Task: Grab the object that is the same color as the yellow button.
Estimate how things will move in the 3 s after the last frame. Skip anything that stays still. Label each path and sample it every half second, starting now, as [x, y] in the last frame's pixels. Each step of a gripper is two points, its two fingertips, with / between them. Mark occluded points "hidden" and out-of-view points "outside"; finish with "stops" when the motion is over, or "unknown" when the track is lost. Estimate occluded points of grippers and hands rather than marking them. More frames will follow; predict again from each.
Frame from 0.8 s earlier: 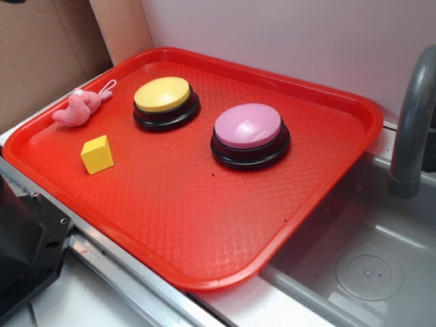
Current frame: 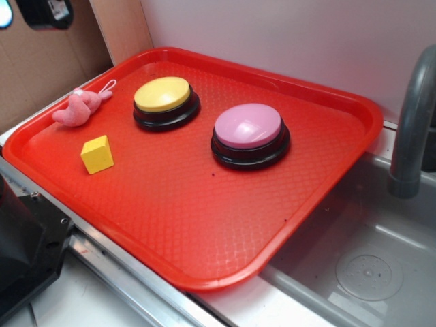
yellow cube: [97, 155] [97, 155] [97, 155] [97, 155] [94, 149] [88, 124] [84, 80]
robot's right gripper: [10, 29]/[59, 26] [32, 91]/[89, 74] [60, 137]/[112, 119] [77, 168]/[126, 150] [85, 168]/[122, 153] [79, 141]/[116, 129] [80, 72]/[122, 67]

